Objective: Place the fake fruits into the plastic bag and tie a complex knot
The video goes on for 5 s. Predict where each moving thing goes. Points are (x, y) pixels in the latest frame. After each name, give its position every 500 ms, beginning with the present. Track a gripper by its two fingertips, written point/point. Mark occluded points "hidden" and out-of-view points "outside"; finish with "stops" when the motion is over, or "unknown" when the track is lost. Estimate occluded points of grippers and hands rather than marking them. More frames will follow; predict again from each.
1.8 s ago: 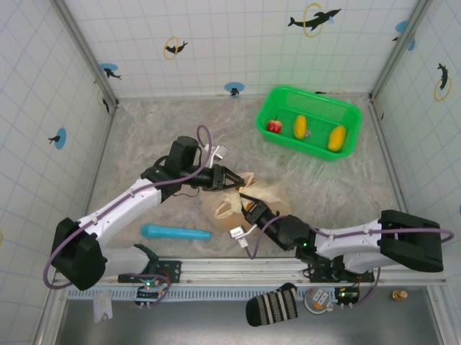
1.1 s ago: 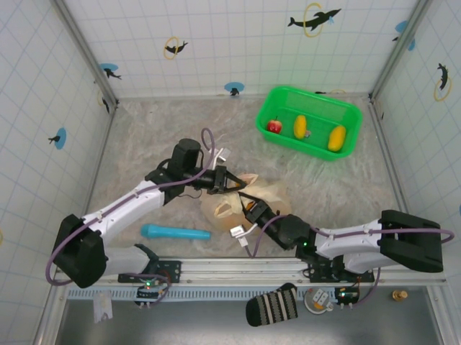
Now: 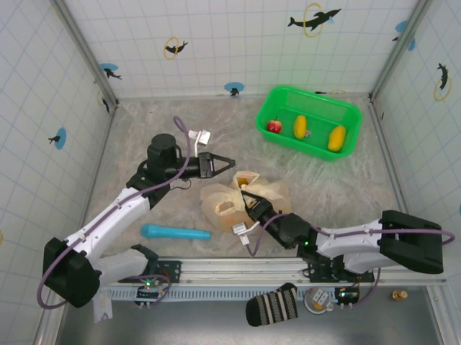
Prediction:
robot's left gripper: (234, 163)/(234, 163) (239, 180)/(243, 179) (242, 185)/(244, 184) (245, 184)/(246, 183) (241, 188)/(244, 186) (243, 190)/(245, 189) (244, 186)/(244, 186) (241, 178)/(241, 178) (240, 176)/(240, 176) (238, 177)/(238, 177) (237, 172)/(237, 172)
robot's right gripper: (241, 193)/(241, 192) (241, 192)/(241, 192) (241, 192)/(241, 192) (240, 193)/(240, 193) (240, 193)/(240, 193) (240, 193)/(240, 193) (240, 191)/(240, 191) (241, 191)/(241, 190) (241, 198)/(240, 195) (233, 215)/(236, 209) (232, 212)/(240, 205)

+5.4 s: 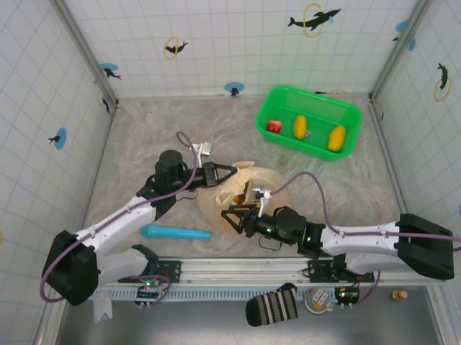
translucent orange plastic bag with fruit: (242, 200) (240, 200) (238, 200) (239, 203) (240, 203) (238, 200) (238, 192) (248, 192) stops
robot's left gripper: (235, 170)/(235, 170) (234, 169)/(234, 169) (231, 165)/(231, 165) (228, 159)/(228, 159) (212, 152)/(212, 152) (191, 155)/(191, 155) (186, 146)/(186, 146) (163, 137)/(164, 137) (178, 127)/(192, 124) (149, 151)/(173, 146) (136, 185)/(160, 180)
robot's right gripper: (223, 211)/(230, 207) (225, 197)/(225, 197) (247, 204)/(247, 204) (257, 213)/(257, 213) (260, 213)/(260, 213) (273, 210)/(273, 210) (286, 197)/(286, 197) (295, 205)/(295, 205) (282, 164)/(304, 163) (313, 163)/(343, 162) (325, 195)/(351, 199)

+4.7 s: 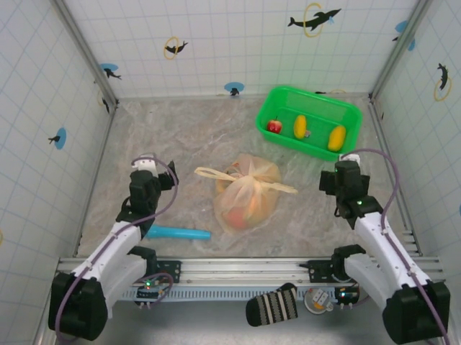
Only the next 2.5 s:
robot's left gripper: (146, 166)/(171, 162) (132, 191)/(156, 184) (133, 180)/(157, 175) stops
robot's right gripper: (326, 174)/(355, 177) (328, 185)/(354, 191) (322, 171)/(347, 175) (320, 176)/(345, 179) stops

